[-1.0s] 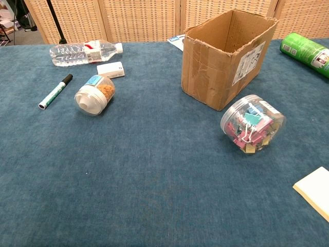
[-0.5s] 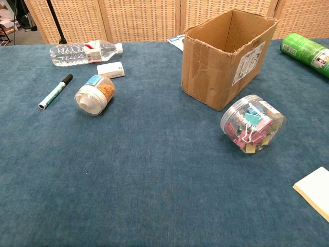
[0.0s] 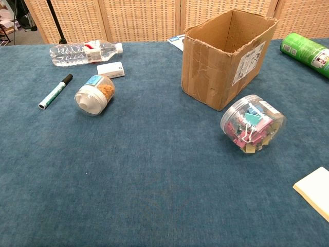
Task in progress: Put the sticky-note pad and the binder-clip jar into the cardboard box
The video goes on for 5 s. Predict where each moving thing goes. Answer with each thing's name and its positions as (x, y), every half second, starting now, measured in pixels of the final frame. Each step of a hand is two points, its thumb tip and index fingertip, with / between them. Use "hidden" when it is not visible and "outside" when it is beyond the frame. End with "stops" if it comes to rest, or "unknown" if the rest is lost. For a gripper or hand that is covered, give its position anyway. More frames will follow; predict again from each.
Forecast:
yellow sticky-note pad: (323, 195) (323, 195) (323, 195) (325, 194) hidden hidden hidden (242, 7) hidden hidden hidden
five-fingered robot hand: outside (328, 190)/(324, 157) (328, 205)/(300, 173) (328, 206)/(304, 186) outside outside outside (238, 7)/(234, 1) (243, 6)/(231, 0) (286, 6)/(275, 0) (321, 113)/(277, 75)

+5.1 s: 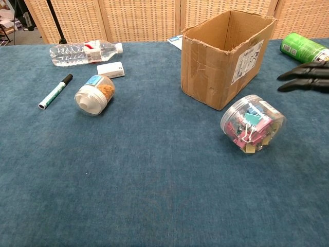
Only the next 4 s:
clear binder-clip jar: (253, 124) (253, 124) (253, 124) (259, 110) (316, 25) (287, 0) (244, 2) (233, 26) (220, 58)
five-fingered robot hand: (328, 134)/(278, 90) (295, 139)/(233, 93) (275, 141)/(220, 107) (268, 131)/(228, 103) outside outside (245, 4)/(226, 0) (244, 11)/(225, 0) (247, 11)/(226, 0)

